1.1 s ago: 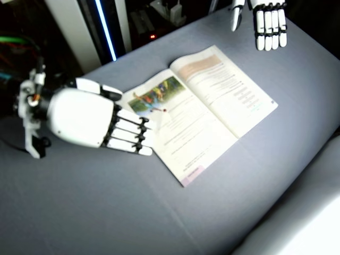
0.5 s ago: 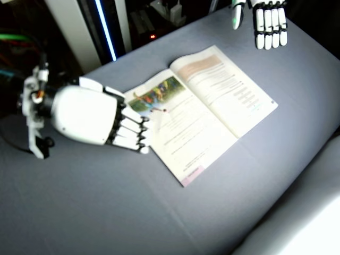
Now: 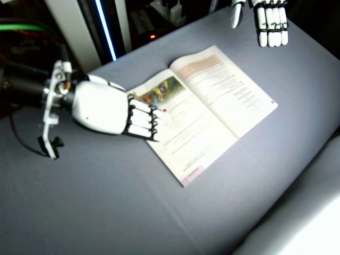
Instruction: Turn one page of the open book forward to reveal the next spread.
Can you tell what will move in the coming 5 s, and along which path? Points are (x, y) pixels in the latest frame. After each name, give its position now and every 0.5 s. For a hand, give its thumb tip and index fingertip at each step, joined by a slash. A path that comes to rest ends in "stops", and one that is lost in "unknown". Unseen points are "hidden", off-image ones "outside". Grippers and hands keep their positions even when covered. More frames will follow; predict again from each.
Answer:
printed book page: (176, 124) (176, 124) (176, 124) (176, 124) (176, 124) (180, 121) (198, 111) (218, 99) (220, 95) (219, 94) (218, 94)
left robot hand: (126, 92)/(162, 114) (124, 94)/(160, 113) (131, 93)/(164, 113) (133, 90)/(166, 111) (126, 94)/(159, 115) (131, 92)/(163, 114) (152, 82)/(185, 102) (179, 60)/(212, 70) (193, 37)/(226, 43) (205, 14)/(236, 16) (211, 0)/(242, 0)
right robot hand: (233, 28)/(263, 46) (231, 28)/(261, 47) (229, 29)/(261, 48) (231, 28)/(263, 47) (231, 28)/(263, 47) (231, 28)/(263, 47) (233, 26)/(268, 44) (242, 21)/(285, 36) (247, 17)/(294, 30) (251, 14)/(301, 25) (253, 12)/(305, 22)

